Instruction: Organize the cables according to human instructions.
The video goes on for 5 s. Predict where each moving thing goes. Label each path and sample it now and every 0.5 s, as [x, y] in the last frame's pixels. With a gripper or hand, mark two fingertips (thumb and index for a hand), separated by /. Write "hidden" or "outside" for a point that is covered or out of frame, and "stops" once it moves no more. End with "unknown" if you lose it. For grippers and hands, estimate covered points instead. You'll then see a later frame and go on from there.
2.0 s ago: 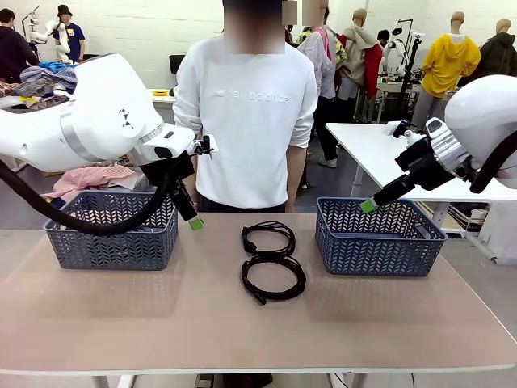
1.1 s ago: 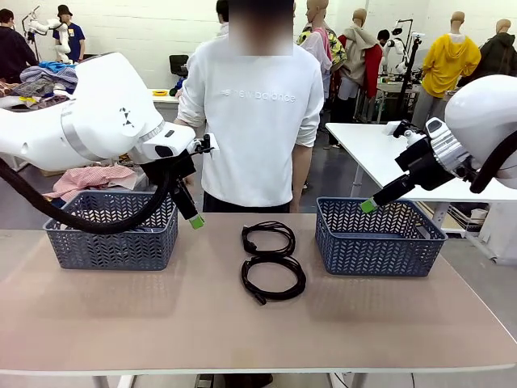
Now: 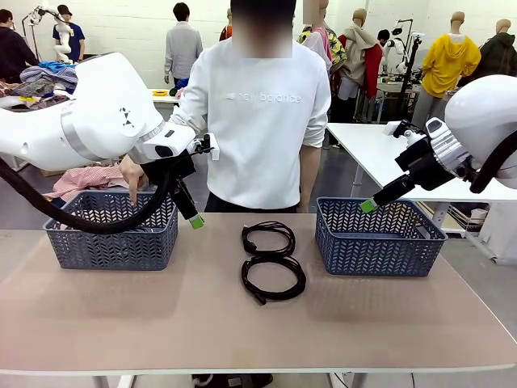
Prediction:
hand on the right: [300, 214]/[302, 224] [294, 213]/[296, 223] [288, 213]/[290, 221] stops
robot's left gripper: [199, 226]/[192, 206] [199, 226]/[193, 206] [217, 237]/[229, 213] [237, 262]/[259, 241] [238, 266]/[261, 245] [238, 266]/[261, 245] [238, 284]/[266, 267] [237, 290]/[264, 274] [238, 292]/[264, 277] [237, 289]/[263, 275] [235, 290]/[257, 278]

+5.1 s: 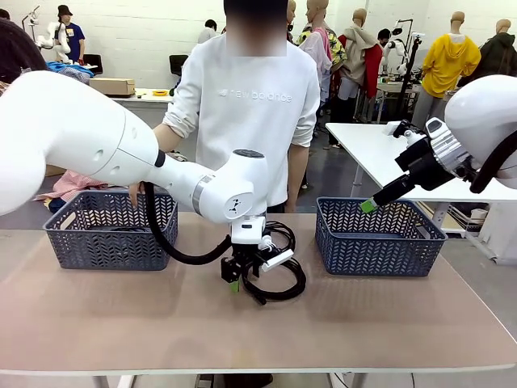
coiled black cable: [274, 279] [272, 276] [269, 273] [262, 254] [252, 224] [211, 195] [159, 183] [162, 185] [150, 192] [133, 201] [127, 205]
hand on the left: [141, 189]/[135, 206] [141, 189]/[135, 206] [141, 189]/[135, 206] [159, 188]/[153, 201] [187, 185]/[183, 192] outside outside outside outside outside outside
robot's left gripper: [236, 290]/[256, 279] [243, 287]/[250, 283] [244, 286]/[247, 284] [247, 279]/[251, 277] [227, 241]/[231, 239] [186, 208]/[188, 205] [141, 204]/[142, 201] [144, 206]/[146, 203] [136, 209]/[138, 207] [120, 218]/[122, 216] [115, 223]/[118, 217]

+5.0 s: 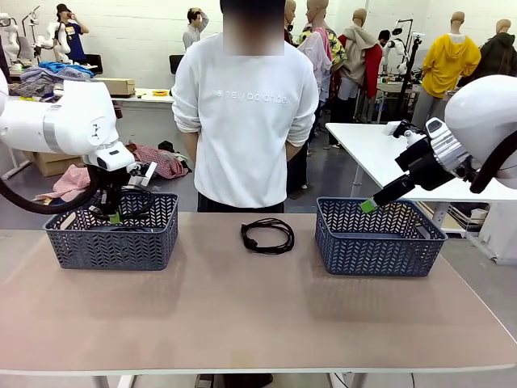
coiled black cable: [127, 205] [128, 234] stops
robot's left gripper: [115, 223]/[118, 217] [110, 224]/[118, 208] [107, 221]/[116, 203] [108, 220]/[116, 203] [108, 221]/[117, 204] [125, 216]/[130, 198] [144, 217]/[143, 197] [167, 233]/[166, 210] [175, 241]/[173, 219] stops

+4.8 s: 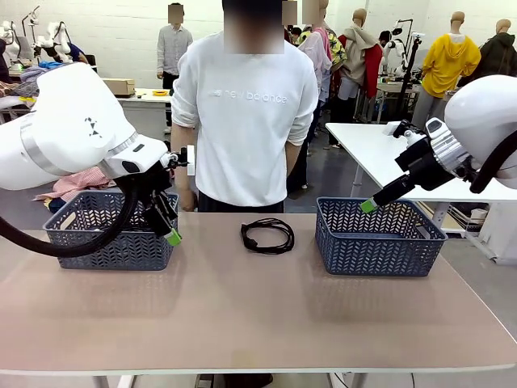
hand on the left: [195, 205]/[190, 212] [171, 195]/[165, 206] [146, 185]/[140, 201] [137, 182]/[131, 200] [141, 183]/[135, 200] [143, 183]/[137, 200] [142, 184]/[136, 202] stops
hand on the right: outside outside [295, 209]/[296, 217] [295, 209]/[296, 217] [289, 209]/[290, 217] stops
robot's left gripper: [176, 242]/[175, 219] [176, 242]/[175, 219] [176, 242]/[175, 219] [176, 242]/[175, 219] [178, 242]/[178, 218] [207, 230]/[217, 207] [231, 229]/[249, 211] [236, 231]/[256, 215] [237, 231]/[257, 215] [236, 232]/[259, 220] [235, 235]/[260, 226]

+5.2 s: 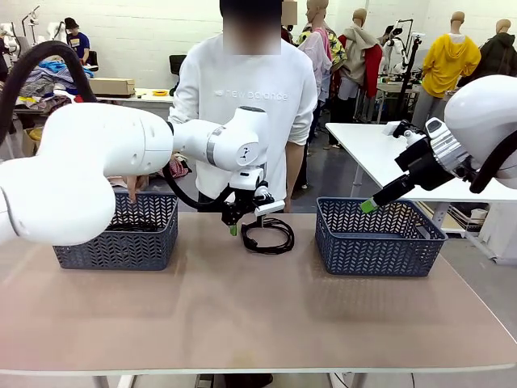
coiled black cable: [267, 236] [267, 236] [267, 236] [267, 236] [267, 236] [265, 234] [262, 225] [252, 205] [235, 186] [213, 177] [201, 172]
hand on the left: [139, 187]/[132, 204] [139, 187]/[133, 203] outside outside outside outside outside outside [202, 196]/[199, 202] outside outside
robot's left gripper: [234, 234]/[260, 227] [232, 239]/[256, 232] [233, 243]/[257, 236] [232, 245]/[255, 239] [238, 245]/[250, 241] [244, 243]/[244, 243] [242, 240]/[245, 240] [238, 217]/[239, 216] [233, 196]/[234, 194] [210, 180]/[211, 178] [192, 196]/[193, 194]

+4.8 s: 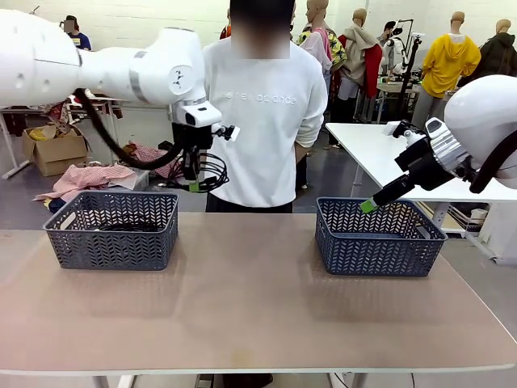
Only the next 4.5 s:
coiled black cable: [200, 172] [204, 173] [195, 171] [165, 175] [133, 186] [121, 197] [124, 209] [128, 221] [130, 229] [130, 229]
robot's left gripper: [195, 191]/[196, 189] [200, 192]/[200, 190] [199, 191]/[200, 189] [162, 193]/[163, 191] [129, 206]/[130, 204] [123, 218]/[123, 216] [125, 223]/[126, 221] [125, 226]/[127, 215] [121, 221]/[124, 203] [121, 219]/[124, 200]

